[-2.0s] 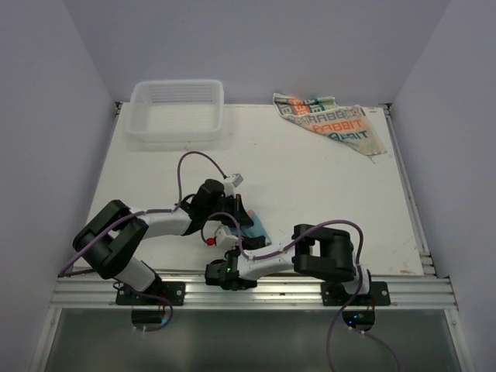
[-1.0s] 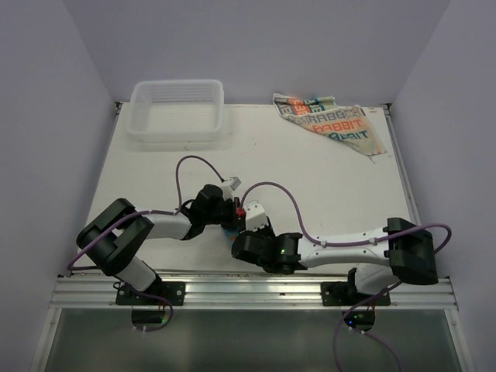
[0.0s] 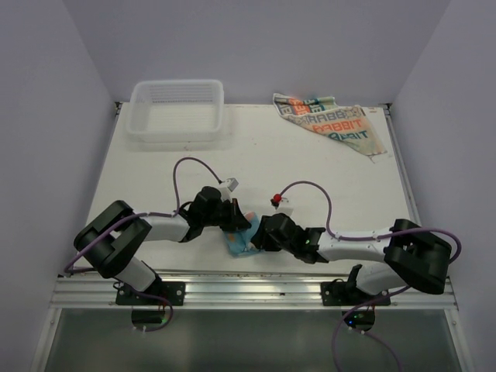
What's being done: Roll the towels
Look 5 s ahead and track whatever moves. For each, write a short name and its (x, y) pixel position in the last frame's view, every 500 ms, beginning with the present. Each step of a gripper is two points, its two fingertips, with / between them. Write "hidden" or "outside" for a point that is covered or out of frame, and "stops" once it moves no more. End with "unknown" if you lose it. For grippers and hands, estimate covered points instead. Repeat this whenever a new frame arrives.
robot's left gripper: (250, 225)/(250, 225) (247, 217)/(247, 217) (244, 207)/(244, 207) (244, 204)/(244, 204) (247, 220)/(247, 220) (246, 225)/(246, 225) stops
robot's right gripper: (252, 241)/(259, 241) (256, 237)/(259, 237) (254, 237)/(257, 236) (250, 240)/(252, 238) (249, 241)/(251, 239) (251, 243)/(255, 239) (246, 246)/(256, 238) (248, 243)/(261, 237) (256, 237)/(268, 236) (257, 233)/(269, 233) (256, 238)/(268, 238)

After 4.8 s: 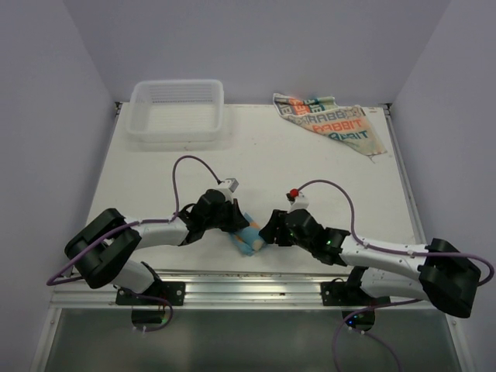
blue towel with orange dots: (248, 235) (246, 235) (242, 235) (236, 234) (232, 235) (226, 239) (223, 241) (218, 244) (216, 245) (216, 243) (216, 232)
robot's left gripper: (248, 224)/(248, 224) (246, 224)/(246, 224) (245, 224)/(245, 224) (232, 220)/(236, 220) (216, 219)/(232, 218) (210, 229)/(231, 227) (207, 242)/(229, 239) (205, 250)/(226, 247) (207, 252)/(223, 249) (211, 252)/(221, 250) (212, 244)/(221, 243)
robot's right gripper: (259, 233)/(272, 233) (252, 243)/(262, 243) (250, 245)/(255, 243) (245, 245)/(250, 242) (240, 248)/(244, 245) (230, 252)/(234, 249) (227, 254)/(231, 251) (219, 259)/(223, 256) (214, 262)/(218, 259) (215, 265)/(224, 257) (224, 261)/(240, 250)

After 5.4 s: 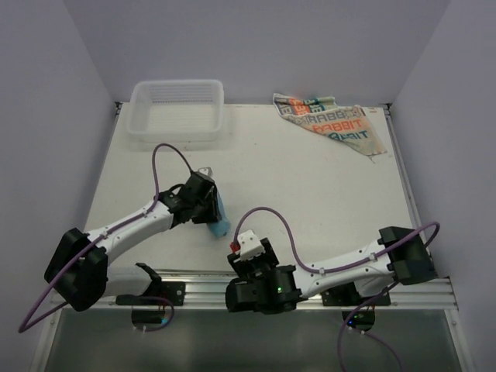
blue towel with orange dots: (214, 213) (203, 145) (199, 120) (199, 117) (200, 118) (200, 119) (199, 120) (196, 123) (192, 126) stops
robot's left gripper: (211, 218)/(220, 217) (196, 134)/(204, 131) (193, 115)/(198, 111) (199, 122)/(204, 117) (198, 123)/(206, 113) (197, 125)/(206, 114) (193, 125)/(204, 113) (187, 125)/(200, 113) (183, 129)/(197, 117) (181, 118)/(196, 107) (159, 106)/(182, 100)
robot's right gripper: (241, 251)/(258, 242) (263, 221)/(281, 216) (269, 216)/(286, 212) (267, 220)/(283, 215) (263, 220)/(280, 215) (263, 220)/(279, 215) (263, 220)/(280, 214) (263, 220)/(281, 214) (265, 218)/(283, 212) (261, 207)/(280, 202) (296, 136)/(311, 139)

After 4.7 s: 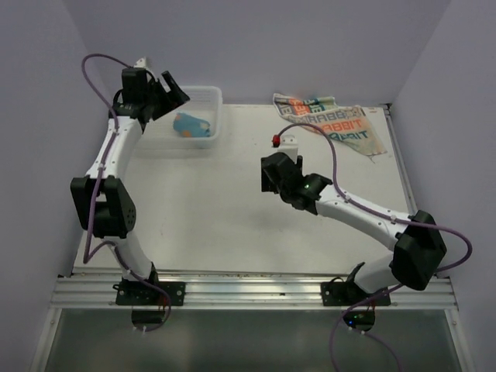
RABBIT print towel: (332, 122) (330, 122) (328, 122) (326, 122) (295, 175) (282, 202) (281, 207) stops
robot's left gripper: (170, 108)/(188, 98) (176, 145)/(199, 143) (178, 160)/(202, 159) (179, 160)/(203, 160) (180, 160)/(203, 160) (187, 166)/(209, 165) (210, 195)/(225, 194) (212, 186)/(224, 185) (214, 184)/(222, 183) (217, 184)/(219, 184) (213, 193)/(213, 193)
robot's right gripper: (267, 179)/(287, 177) (311, 123)/(321, 126) (327, 129)/(338, 135) (328, 137)/(328, 137) (289, 183)/(290, 183) (293, 228)/(303, 226) (299, 221)/(305, 221) (299, 221)/(304, 220) (301, 221)/(307, 220) (304, 218)/(310, 218) (305, 217)/(312, 217)

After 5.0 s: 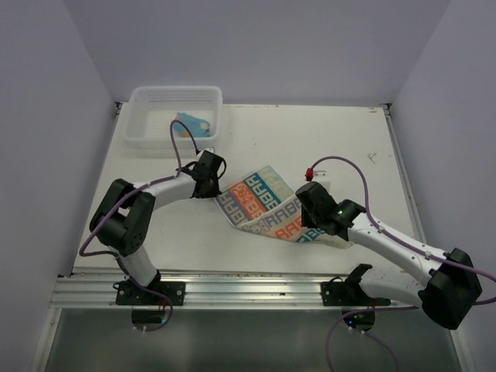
RABBIT print towel: (278, 209) (273, 212) (269, 217) (267, 218) (267, 218) (264, 198) (253, 173) (238, 182) (246, 202) (251, 206) (253, 204)
robot's left gripper: (213, 193)/(213, 193) (197, 208)/(197, 208) (194, 217)/(194, 217) (194, 222)/(194, 222) (195, 222)/(195, 222) (194, 195)/(194, 195) (161, 165)/(161, 165) (156, 194)/(156, 194) (165, 207)/(165, 207) (171, 218)/(171, 218) (173, 205)/(173, 205)
robot's right gripper: (305, 217)/(312, 217) (301, 192)/(308, 193) (285, 182)/(293, 184) (286, 183)/(293, 184) (289, 184)/(291, 184) (298, 165)/(298, 165) (309, 137)/(309, 137) (311, 168)/(311, 168) (319, 209)/(319, 209) (320, 230)/(320, 230) (322, 230)/(322, 230)

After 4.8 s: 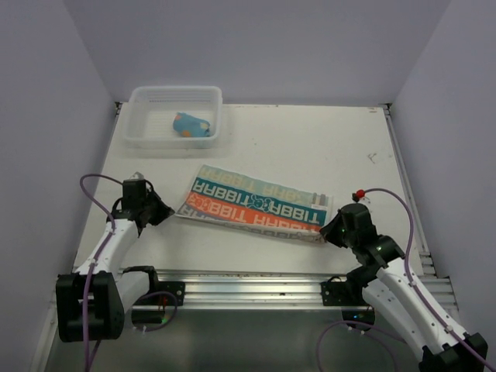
RABBIT print towel: (253, 205) (254, 202) (257, 199) (260, 196) (261, 196) stops
robot's left gripper: (172, 211)/(172, 211) (174, 198)/(174, 198) (179, 186)/(179, 186) (187, 170)/(187, 170) (190, 169)/(190, 169) (190, 165)/(190, 165) (192, 162)/(192, 162) (191, 165)/(194, 163) (189, 163)/(196, 159) (185, 154)/(193, 151) (183, 163)/(194, 161)
robot's right gripper: (322, 231)/(322, 231) (325, 223)/(325, 223) (329, 217)/(329, 217) (332, 211)/(332, 211) (334, 207)/(334, 207) (333, 199)/(333, 199) (333, 197)/(333, 197) (333, 198)/(333, 198) (323, 184)/(337, 194) (335, 194)/(341, 198) (334, 202)/(342, 207)

